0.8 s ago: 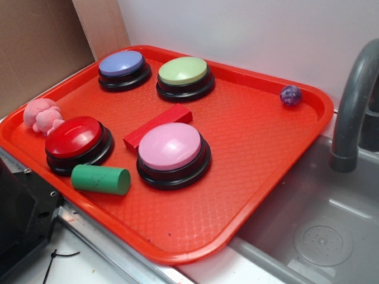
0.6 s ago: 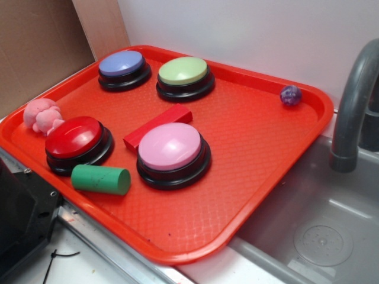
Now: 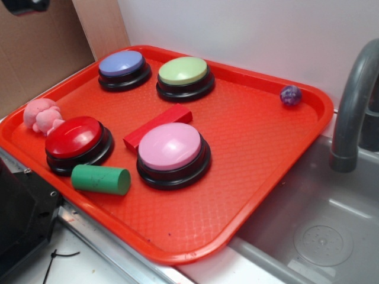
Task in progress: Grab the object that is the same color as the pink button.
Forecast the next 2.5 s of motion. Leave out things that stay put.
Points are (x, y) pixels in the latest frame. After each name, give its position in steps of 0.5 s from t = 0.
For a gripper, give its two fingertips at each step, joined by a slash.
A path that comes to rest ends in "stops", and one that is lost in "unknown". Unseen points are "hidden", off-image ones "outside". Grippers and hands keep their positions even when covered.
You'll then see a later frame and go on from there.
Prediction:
pink plush toy: (44, 117) (44, 117) (45, 117) (47, 117) (48, 104) (48, 79)
black robot gripper: (17, 16)/(0, 35) (42, 47)/(4, 63) (50, 73)/(18, 89) (57, 98)/(31, 115) (63, 103)/(39, 117) (64, 82)/(39, 91)

